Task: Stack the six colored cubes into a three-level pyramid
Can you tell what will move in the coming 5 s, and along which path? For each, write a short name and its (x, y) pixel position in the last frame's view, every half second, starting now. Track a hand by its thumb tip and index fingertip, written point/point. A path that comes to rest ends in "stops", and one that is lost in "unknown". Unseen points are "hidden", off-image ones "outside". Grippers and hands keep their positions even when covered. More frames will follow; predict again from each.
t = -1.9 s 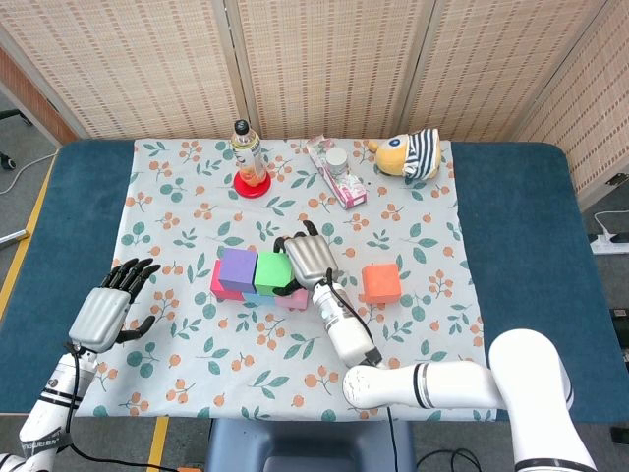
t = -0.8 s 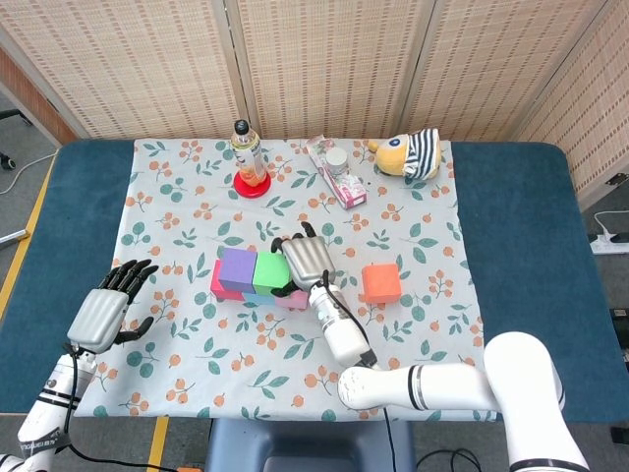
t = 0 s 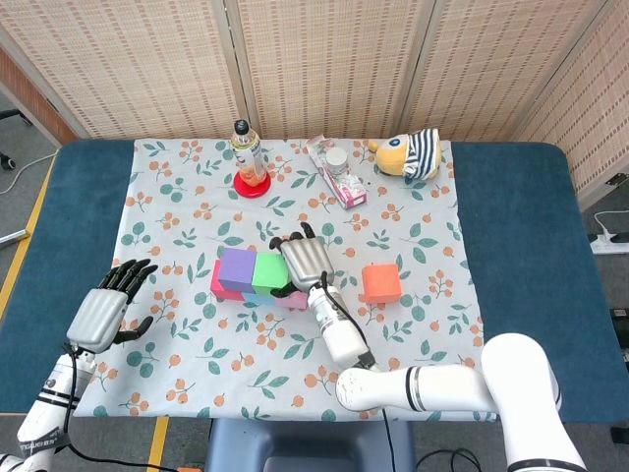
orange cube: (381, 283) (381, 283) (381, 283) (381, 283) (381, 283) (381, 283) (381, 283) (381, 281) (364, 267) (316, 253) (268, 259)
left robot hand: (151, 317)/(157, 265) (151, 317)/(156, 265) (150, 317)/(156, 265) (150, 316)/(155, 265) (143, 311)/(147, 262) (137, 311)/(140, 267) (140, 311)/(143, 267) (141, 309)/(144, 266) (146, 313)/(152, 269) stops
right robot hand: (271, 292)/(271, 247) (270, 292)/(271, 250) (271, 294)/(267, 232) (271, 295)/(266, 227) (318, 283)/(314, 212) (379, 305)/(366, 245) (394, 310)/(374, 260) (394, 301)/(374, 260) (376, 287)/(357, 247) (328, 273)/(312, 226) (279, 279)/(260, 232)

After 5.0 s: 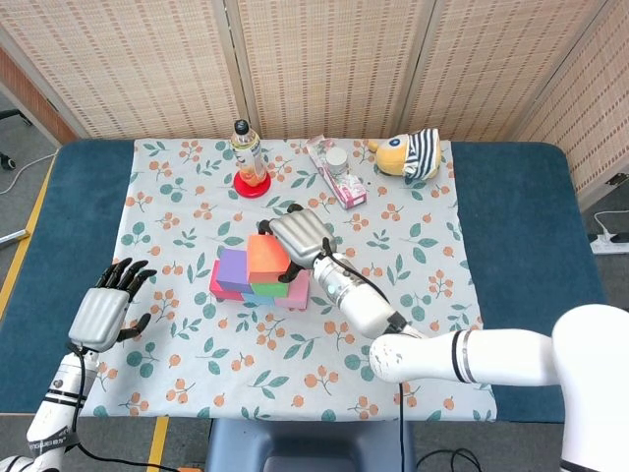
orange cube: (268, 259) (255, 259) (246, 259) (244, 260) (244, 260) (244, 259) (242, 258) (244, 258) stops
right robot hand: (279, 279)/(260, 232) (266, 280)/(248, 233) (258, 283)/(235, 227) (258, 285)/(226, 218) (259, 285)/(228, 229) (257, 283)/(231, 234) (254, 281)/(229, 233) (256, 282)/(234, 233) (257, 283)/(236, 234) (258, 285)/(233, 226) (261, 283)/(235, 215)

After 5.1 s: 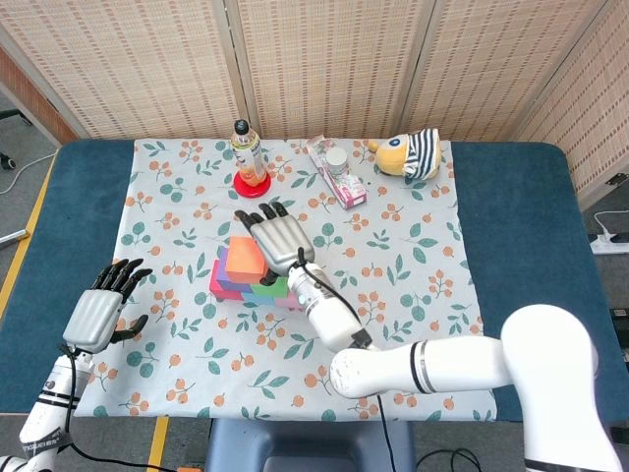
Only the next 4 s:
left robot hand: (146, 316)/(152, 270) (172, 320)/(182, 276) (196, 320)/(209, 275) (203, 322)/(215, 278) (205, 322)/(216, 279) (206, 322)/(217, 279) (201, 322)/(215, 279) (139, 313)/(141, 265) (65, 356)/(52, 303)
right robot hand: (261, 282)/(236, 212) (316, 268)/(305, 199) (316, 279)/(309, 214) (297, 278)/(291, 214) (291, 277)/(284, 213) (290, 275)/(285, 210) (294, 275)/(287, 210) (385, 279)/(384, 209) (515, 332)/(539, 261)

